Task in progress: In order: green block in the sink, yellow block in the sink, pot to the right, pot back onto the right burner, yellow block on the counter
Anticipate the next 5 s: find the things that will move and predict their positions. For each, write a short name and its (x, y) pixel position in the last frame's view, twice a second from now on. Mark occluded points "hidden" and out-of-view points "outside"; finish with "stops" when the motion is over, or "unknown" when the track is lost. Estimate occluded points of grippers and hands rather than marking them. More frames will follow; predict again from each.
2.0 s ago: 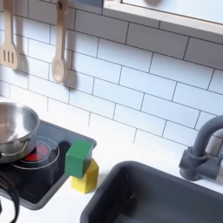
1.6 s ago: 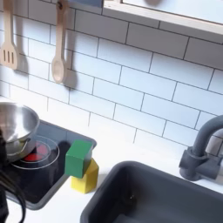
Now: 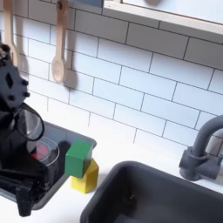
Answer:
gripper: (3, 194) (20, 177) (30, 162) (20, 146) (18, 144) (31, 144) (51, 149) (67, 149) (68, 154) (73, 155) (84, 155)

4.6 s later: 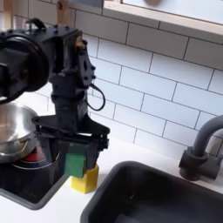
green block: (79, 159) (80, 159) (82, 160) (82, 162) (92, 174) (121, 199) (129, 210) (133, 217) (125, 221) stops
gripper: (76, 154) (86, 156) (86, 157) (84, 159) (91, 166) (124, 195) (133, 211) (136, 215) (137, 212) (134, 204) (100, 175)

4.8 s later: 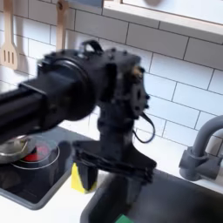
yellow block: (85, 175) (85, 175) (85, 175) (85, 175) (85, 175) (85, 175) (86, 176) (86, 177) (85, 178) (90, 174) (111, 178)
gripper: (114, 185) (84, 168) (74, 166) (79, 166) (84, 162) (89, 168) (90, 172) (88, 176) (86, 178) (91, 170) (114, 176)

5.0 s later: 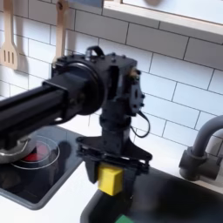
yellow block: (111, 178) (140, 192) (154, 203) (169, 214) (172, 218) (172, 220) (173, 221) stops
gripper: (114, 176) (145, 192) (163, 205) (174, 215) outside outside outside (178, 214) (125, 197) (74, 180) (49, 150)

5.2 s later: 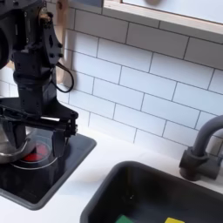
steel pot: (4, 132) (4, 132) (4, 132) (4, 132) (0, 131) (8, 134) (11, 136) (28, 143) (46, 151) (56, 155) (62, 158)
gripper: (42, 141) (26, 128) (16, 107) outside outside (15, 132) (21, 131) (40, 144) (63, 152) (72, 159) (79, 159)

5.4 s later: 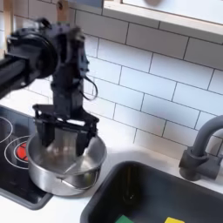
gripper: (71, 143) (53, 128) (41, 140) (46, 196) outside outside outside (24, 219) (15, 187) (9, 170) (14, 153)

